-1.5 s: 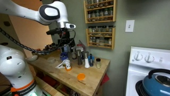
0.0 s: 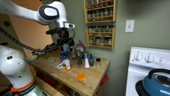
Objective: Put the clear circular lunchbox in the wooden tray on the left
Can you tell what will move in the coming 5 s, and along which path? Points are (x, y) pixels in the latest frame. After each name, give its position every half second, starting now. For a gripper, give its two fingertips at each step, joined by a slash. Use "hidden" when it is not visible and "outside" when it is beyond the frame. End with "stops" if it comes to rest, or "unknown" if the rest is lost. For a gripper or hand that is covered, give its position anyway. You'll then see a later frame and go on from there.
clear circular lunchbox: (51, 60) (51, 60) (51, 60) (51, 60) (51, 60) (51, 60) (51, 60) (51, 60) (51, 60) (51, 60) (49, 57)
gripper: (71, 51)/(63, 51) (61, 44)/(54, 46) (62, 45)/(54, 46) (52, 42)/(47, 43) (49, 44)/(43, 45) (49, 48)/(44, 47) (50, 56)/(45, 55) (52, 61)/(48, 59) (55, 61)/(52, 59) (54, 60)/(53, 59) (51, 56)/(51, 56)

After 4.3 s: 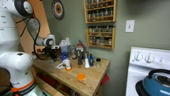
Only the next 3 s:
clear circular lunchbox: (52, 60) (50, 58) (47, 52) (48, 51) (49, 51) (51, 52) (52, 52)
gripper: (55, 61)/(53, 60) (52, 57)/(52, 57) (49, 49)/(49, 49) (49, 50)/(49, 50) (50, 48)/(50, 48) (52, 49)/(52, 49) (54, 51)/(53, 51)

